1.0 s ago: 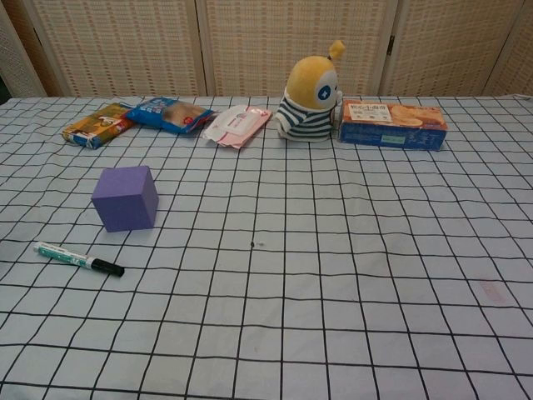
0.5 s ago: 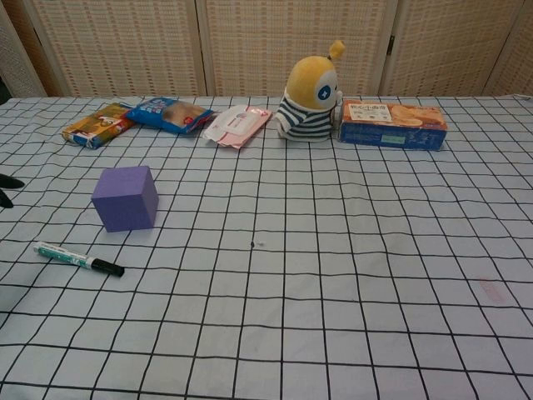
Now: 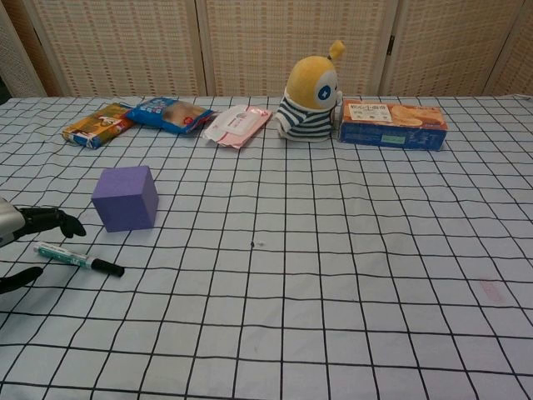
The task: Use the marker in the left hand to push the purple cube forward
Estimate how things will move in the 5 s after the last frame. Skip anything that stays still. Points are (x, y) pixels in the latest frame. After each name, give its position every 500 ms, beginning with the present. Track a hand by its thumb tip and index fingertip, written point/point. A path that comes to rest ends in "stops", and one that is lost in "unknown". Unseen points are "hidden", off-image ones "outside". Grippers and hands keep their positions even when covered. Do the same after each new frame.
green and white marker with black cap: (79, 259) (79, 259) (78, 260) (73, 245) (14, 199) (22, 195) (65, 192) (119, 189) (161, 186) (188, 179) (217, 177)
purple cube: (127, 198) (127, 198) (127, 198) (127, 198) (127, 198) (127, 198) (142, 198) (190, 198) (228, 194) (254, 188) (280, 183)
silver five-fingered robot hand: (41, 270)/(83, 233) (70, 267)/(97, 246) (68, 263)/(83, 251) (63, 251)/(75, 238) outside (16, 202)/(26, 188) (57, 198)/(66, 186) (109, 195)/(119, 182) (149, 191)/(159, 179) (176, 183)/(184, 171) (205, 180)/(213, 170)

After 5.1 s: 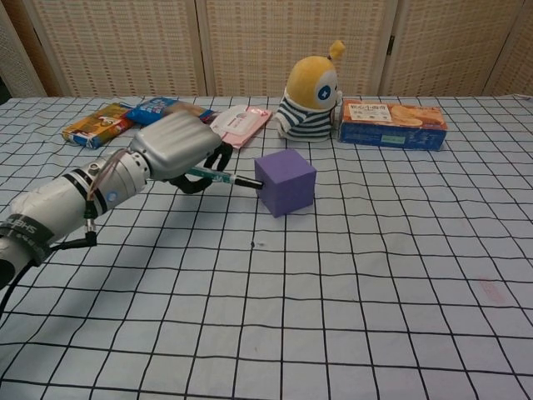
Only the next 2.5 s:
green and white marker with black cap: (222, 177) (256, 177) (270, 174) (208, 189) (113, 210) (100, 217)
purple cube: (286, 182) (310, 178) (316, 176) stops
silver five-fingered robot hand: (211, 180)/(219, 170) (242, 179)/(251, 170) (255, 176)/(262, 167) (195, 193)/(203, 181) (101, 215)/(110, 203) (86, 223)/(119, 186)

